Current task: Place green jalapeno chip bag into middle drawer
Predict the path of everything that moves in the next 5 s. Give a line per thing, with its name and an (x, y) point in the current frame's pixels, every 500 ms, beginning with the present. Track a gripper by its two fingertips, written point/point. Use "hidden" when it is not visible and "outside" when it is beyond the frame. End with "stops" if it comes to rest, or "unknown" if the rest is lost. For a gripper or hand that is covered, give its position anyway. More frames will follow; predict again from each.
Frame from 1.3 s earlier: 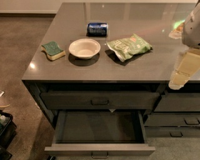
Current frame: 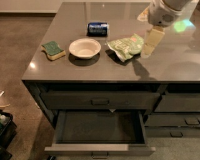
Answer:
green jalapeno chip bag: (129, 47) (129, 47) (129, 47) (129, 47) (129, 47) (128, 47) (127, 46) (128, 46) (130, 47) (133, 53) (141, 65)
robot gripper: (144, 56)/(139, 19) (142, 55)/(138, 17) (139, 56)/(136, 22) (136, 60)/(133, 30) (133, 63)/(130, 38) (132, 60)/(130, 40) (130, 54)/(131, 44) (131, 52)/(131, 45) (132, 52)/(132, 47) (136, 56)/(136, 51) (144, 69)/(143, 63)

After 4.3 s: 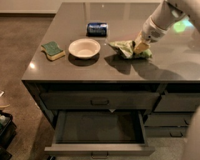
green jalapeno chip bag: (131, 49) (138, 61) (146, 72) (150, 88) (149, 97) (148, 96) (148, 111) (147, 129) (138, 131) (129, 130) (125, 133)
robot gripper: (134, 52)/(134, 48) (141, 65)/(141, 59) (149, 77)/(148, 71) (153, 92)/(153, 87) (152, 103)/(152, 98) (151, 103)/(150, 98) (151, 118)/(150, 113) (149, 135)/(149, 131) (139, 136)/(138, 132) (129, 134)/(129, 130) (126, 137)/(126, 133)

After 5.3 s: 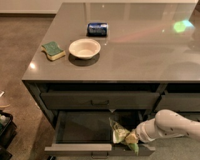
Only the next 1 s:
green jalapeno chip bag: (124, 136) (122, 133) (122, 131)
robot gripper: (125, 140)/(124, 137) (123, 137)/(123, 134) (123, 136)/(123, 132)

